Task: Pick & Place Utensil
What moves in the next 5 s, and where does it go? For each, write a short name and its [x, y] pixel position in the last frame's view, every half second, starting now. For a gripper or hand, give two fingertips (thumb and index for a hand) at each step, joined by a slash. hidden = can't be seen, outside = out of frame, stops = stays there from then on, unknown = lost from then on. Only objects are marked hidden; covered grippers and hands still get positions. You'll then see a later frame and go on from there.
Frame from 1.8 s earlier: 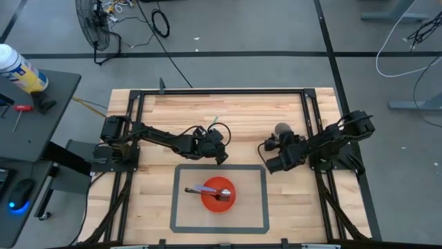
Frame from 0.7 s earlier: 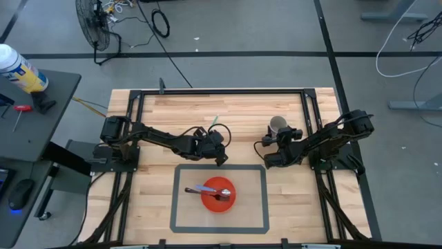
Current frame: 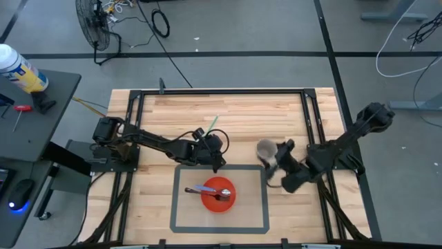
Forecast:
gray cup: [267, 153] [256, 174] stops
robot's left gripper: [217, 139]/[221, 145] [220, 142]/[224, 148] [221, 144]/[226, 150] [221, 144]/[226, 150] [221, 143]/[226, 149] [216, 136]/[221, 142] [207, 130]/[213, 134] [203, 130]/[209, 133] [204, 131]/[207, 132] [207, 131]/[207, 131] [209, 128]/[209, 129]
robot's right gripper: [257, 155]/[267, 143] [248, 180]/[253, 164] [245, 182]/[252, 165] [249, 187]/[254, 170] [266, 193]/[268, 176] [277, 176]/[281, 158] [274, 174]/[278, 156] [271, 171]/[277, 153] [270, 167]/[275, 149] [260, 160]/[266, 141] [252, 149]/[262, 132]

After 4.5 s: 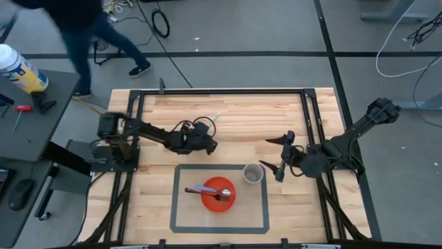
green straw: [205, 135] [211, 137] [217, 139] [223, 140] [224, 141] [225, 141] [258, 154] [265, 163] [262, 166] [266, 169] [267, 169]
robot's left gripper: [207, 131]/[207, 131] [209, 128]/[209, 129] [220, 139]/[220, 139] [222, 140]/[223, 141] [222, 140]/[222, 141] [219, 141]/[223, 148] [199, 143]/[206, 152] [209, 142]/[215, 151] [217, 148]/[220, 157] [210, 140]/[212, 147] [210, 133]/[211, 138]
robot's right gripper: [260, 160]/[266, 141] [252, 149]/[262, 132] [234, 135]/[240, 128] [230, 131]/[233, 128] [231, 129]/[232, 128] [233, 128]/[233, 128] [264, 148]/[264, 146] [273, 157]/[273, 156] [260, 167]/[259, 162] [276, 161]/[271, 146] [255, 138]/[255, 123]

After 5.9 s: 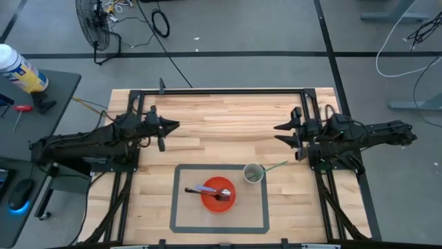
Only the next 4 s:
human hand: outside outside outside outside outside outside [24, 212]/[6, 201] [31, 200]/[15, 186] [32, 200]/[20, 185]
robot's left gripper: [180, 123]/[181, 125] [172, 128]/[172, 130] [167, 130]/[167, 132] [171, 128]/[171, 128] [173, 138]/[173, 139] stops
robot's right gripper: [275, 135]/[275, 127] [285, 139]/[285, 137] [278, 150]/[278, 149] [275, 142]/[275, 141] stops

